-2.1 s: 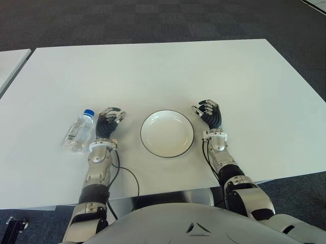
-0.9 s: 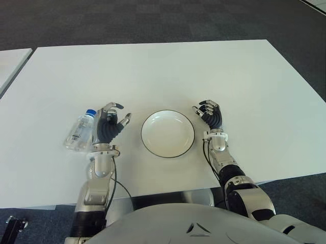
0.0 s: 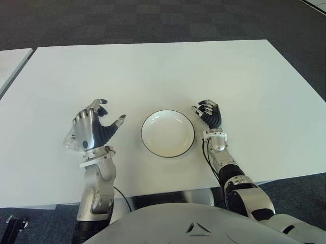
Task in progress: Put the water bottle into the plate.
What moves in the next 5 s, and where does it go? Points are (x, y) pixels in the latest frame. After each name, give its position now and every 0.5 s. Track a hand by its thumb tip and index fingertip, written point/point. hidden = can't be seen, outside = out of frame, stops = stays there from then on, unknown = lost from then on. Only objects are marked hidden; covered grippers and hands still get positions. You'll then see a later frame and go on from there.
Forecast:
left robot hand: (125, 115)/(106, 102) (113, 112)/(79, 93) (112, 113)/(78, 101) (111, 115)/(82, 105) (111, 115)/(83, 105) (112, 114)/(85, 105) (112, 114)/(86, 106) (111, 117)/(90, 109) (110, 120)/(93, 113) stops

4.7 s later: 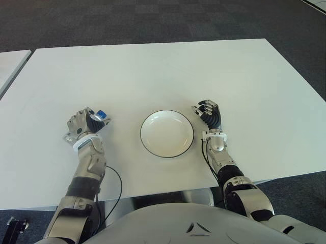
clear water bottle with blue cap: (84, 128) (84, 128) (87, 128) (90, 128) (93, 128) (100, 126) (111, 121) (119, 118) (124, 116) stops
left robot hand: (110, 119)/(94, 113) (111, 119)/(94, 113) (114, 119)/(97, 112) (117, 119)/(100, 111) (120, 119)/(103, 110) (124, 115)/(105, 105) (131, 111)/(113, 98) (139, 108)/(124, 93) (147, 105)/(133, 88) (154, 104)/(142, 86) (163, 107)/(153, 89)

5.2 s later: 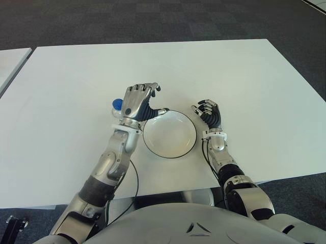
left robot hand: (168, 109)/(159, 90) (168, 111)/(159, 93) (158, 105)/(138, 76) (142, 100)/(112, 74) (120, 96)/(83, 82) (110, 102)/(73, 94) (123, 105)/(89, 95) (131, 108)/(103, 98) (135, 111)/(116, 102) (134, 114)/(118, 106) (134, 115)/(118, 108)

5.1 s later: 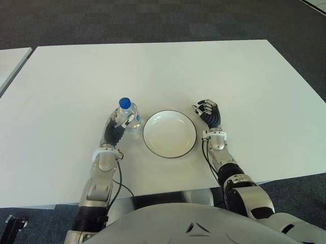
clear water bottle with blue cap: (129, 115) (129, 113) (128, 109) (128, 105) (133, 103) (138, 101) (139, 100) (139, 99) (139, 98) (137, 98) (134, 96)
left robot hand: (133, 115)/(118, 108) (134, 109)/(116, 103) (135, 103)/(115, 98) (136, 98)/(114, 92) (143, 98)/(120, 88) (149, 98)/(126, 85) (150, 97)/(130, 88) (150, 99)/(130, 88) (149, 99)/(129, 88) (148, 98)/(128, 87) (145, 98)/(124, 86)

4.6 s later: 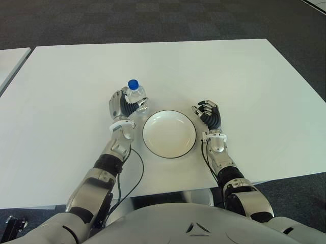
clear water bottle with blue cap: (137, 98) (133, 96) (131, 94) (133, 91) (138, 94) (149, 104) (159, 114) (163, 118) (164, 118) (161, 112) (162, 109)
left robot hand: (147, 98)/(127, 87) (144, 98)/(123, 86) (141, 97)/(119, 84) (144, 96)/(121, 79) (149, 101)/(127, 82) (158, 113)/(141, 90) (167, 125)/(154, 99) (170, 129)/(159, 103) (171, 127)/(158, 104) (168, 118)/(152, 100) (163, 116)/(148, 99)

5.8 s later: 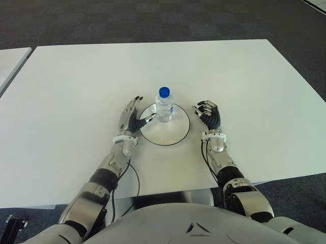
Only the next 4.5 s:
left robot hand: (156, 114)/(142, 97) (155, 113)/(141, 97) (154, 111)/(140, 97) (144, 109)/(126, 97) (128, 107)/(106, 97) (121, 107)/(102, 99) (117, 108)/(104, 103) (112, 109)/(105, 107) (115, 109)/(108, 107) (118, 110)/(111, 107)

